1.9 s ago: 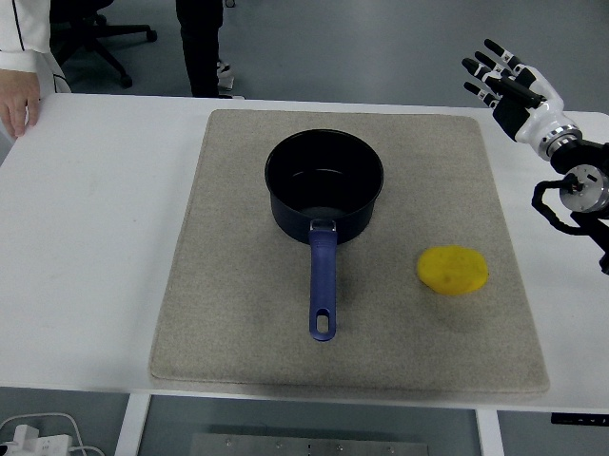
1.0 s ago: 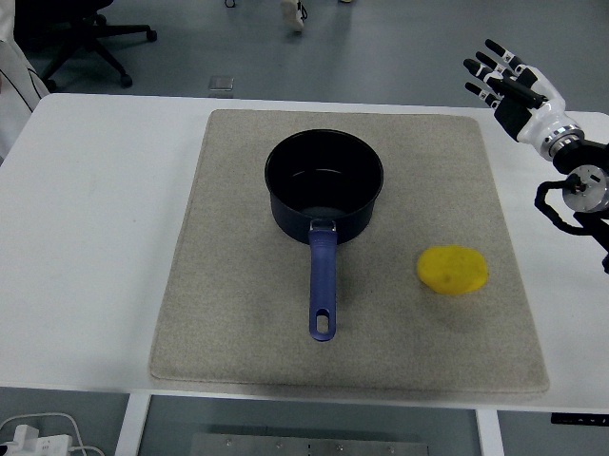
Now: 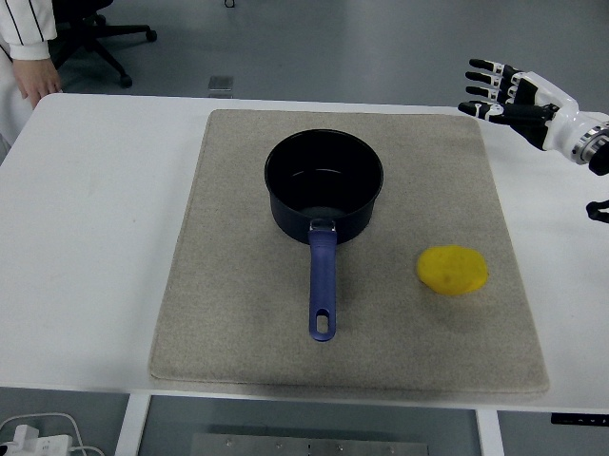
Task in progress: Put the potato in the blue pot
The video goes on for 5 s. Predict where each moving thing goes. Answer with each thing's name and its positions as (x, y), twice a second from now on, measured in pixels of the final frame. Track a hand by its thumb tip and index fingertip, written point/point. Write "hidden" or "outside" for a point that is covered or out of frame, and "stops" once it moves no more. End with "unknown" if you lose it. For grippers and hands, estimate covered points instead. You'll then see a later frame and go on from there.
right robot hand: (459, 106)/(470, 62) (469, 169)/(457, 111) (482, 224)/(450, 164) (487, 262)/(446, 203) (478, 285)/(435, 227) (463, 288)/(422, 228) (458, 280)/(418, 217) (466, 292)/(425, 226) (462, 295)/(425, 228) (461, 298)/(426, 233) (460, 295)/(429, 240)

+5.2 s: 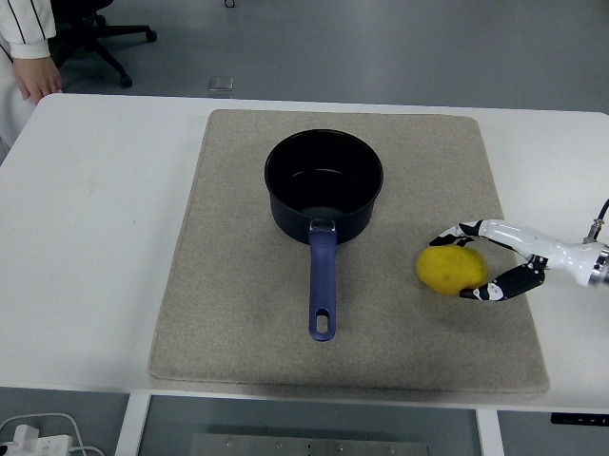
yellow potato: (452, 270) (453, 263) (459, 209) (400, 167) (342, 143) (314, 151) (308, 157) (319, 167) (312, 197) (319, 212) (319, 212)
right robot hand: (460, 294)/(430, 243) (461, 287)/(433, 239) (467, 234)/(440, 185) (407, 191)/(381, 142) (349, 168)/(324, 117) (322, 175)/(296, 127) (315, 179)/(291, 133) (327, 186)/(304, 136) (334, 194)/(304, 128) (345, 154)/(323, 83) (375, 115)/(376, 52)

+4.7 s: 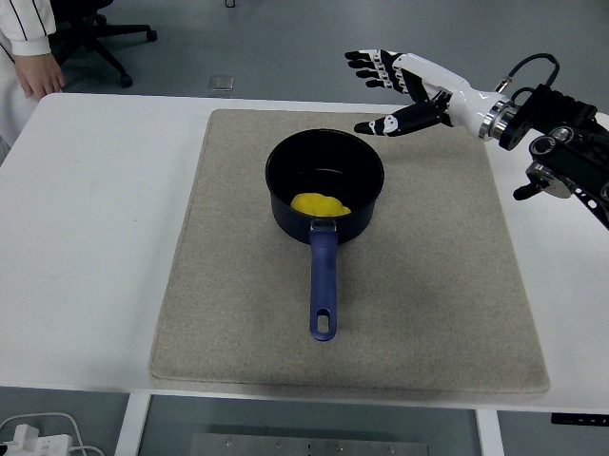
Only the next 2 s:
right robot hand: (355, 128)/(345, 55) (392, 104)/(399, 50) (421, 99)/(431, 62) (447, 94)/(459, 71) (457, 94)/(471, 67)

